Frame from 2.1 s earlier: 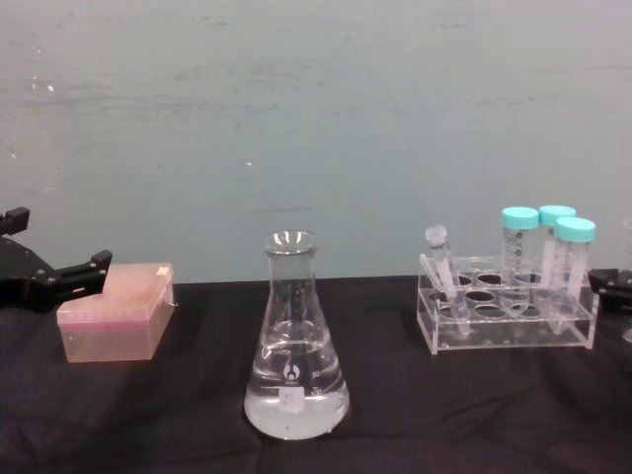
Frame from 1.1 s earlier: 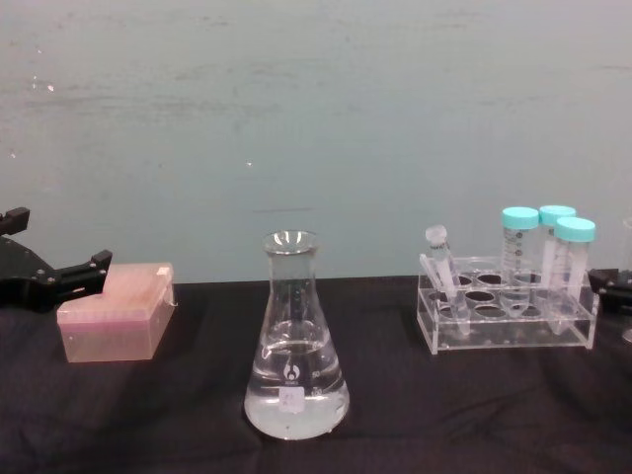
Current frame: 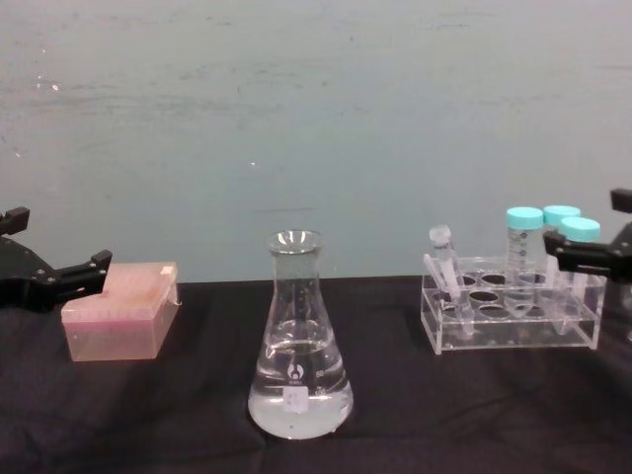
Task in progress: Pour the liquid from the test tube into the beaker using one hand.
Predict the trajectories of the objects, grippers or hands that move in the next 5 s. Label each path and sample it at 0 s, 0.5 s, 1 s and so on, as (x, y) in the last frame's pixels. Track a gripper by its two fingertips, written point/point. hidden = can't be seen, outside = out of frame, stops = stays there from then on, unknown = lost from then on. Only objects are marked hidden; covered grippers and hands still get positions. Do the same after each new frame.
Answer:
right gripper: (548, 241)/(614, 199) (512, 240)/(574, 194) (478, 238)/(535, 189) (452, 235)/(505, 189) (436, 245)/(487, 202) (430, 256)/(480, 213) (424, 267)/(473, 225) (418, 273)/(466, 231) (413, 270)/(460, 229) (412, 270)/(459, 228) (415, 267)/(455, 230)

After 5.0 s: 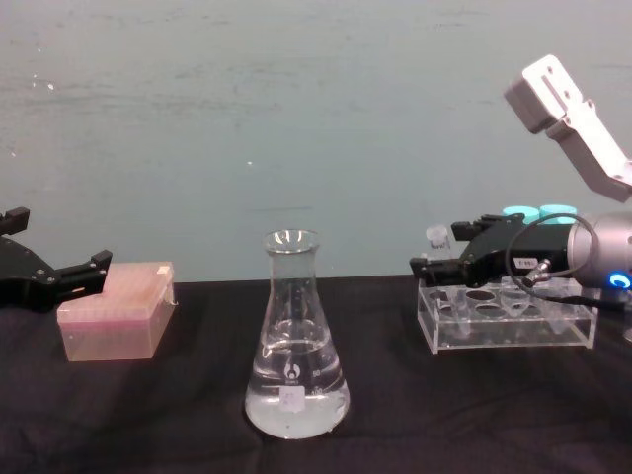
small clear test tube: (451, 280) (451, 280) (454, 277) (454, 259) (454, 225) (454, 180) (442, 164) (414, 168) (385, 172) (363, 176) (352, 183)
right gripper: (415, 267)/(455, 230) (425, 258)/(451, 238) (430, 254)/(451, 241) (430, 235)/(452, 222) (430, 200)/(453, 188) (430, 156)/(454, 143) (416, 146)/(442, 130) (384, 156)/(409, 135) (353, 165)/(376, 142) (328, 174)/(348, 149) (316, 185)/(331, 158)

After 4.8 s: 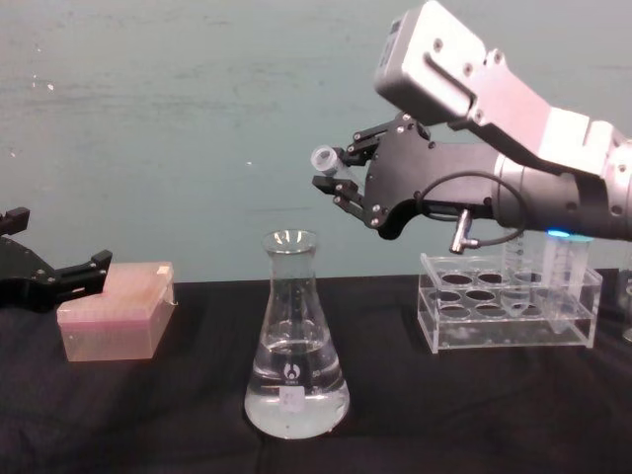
small clear test tube: (353, 182) (350, 185) (346, 187) (340, 187) (338, 189) (336, 189) (336, 190) (335, 190) (336, 188) (333, 184) (330, 182)
right gripper: (317, 182)/(335, 155) (314, 189)/(325, 161) (310, 195)/(316, 166) (303, 197)/(307, 168) (300, 202)/(302, 174) (301, 206)/(302, 176) (304, 210)/(301, 178) (307, 211)/(303, 180) (310, 210)/(304, 179) (308, 206)/(301, 176) (307, 203)/(299, 174)

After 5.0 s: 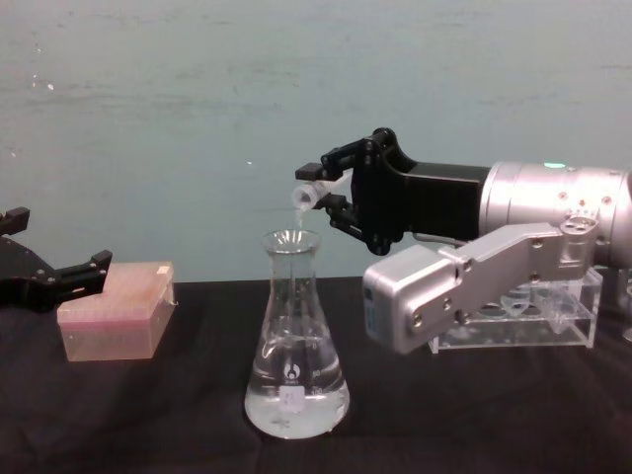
small clear test tube: (330, 182) (330, 180) (349, 166) (407, 145) (438, 173) (452, 205) (454, 222) (453, 233) (452, 245) (451, 246) (451, 273)
right gripper: (307, 203)/(299, 174) (309, 202)/(300, 173) (315, 179)/(314, 150) (377, 136)/(396, 113) (412, 152)/(437, 136) (428, 180)/(452, 168) (428, 197)/(452, 185) (426, 209)/(450, 197) (425, 221)/(449, 208) (425, 223)/(448, 210) (415, 230)/(445, 203)

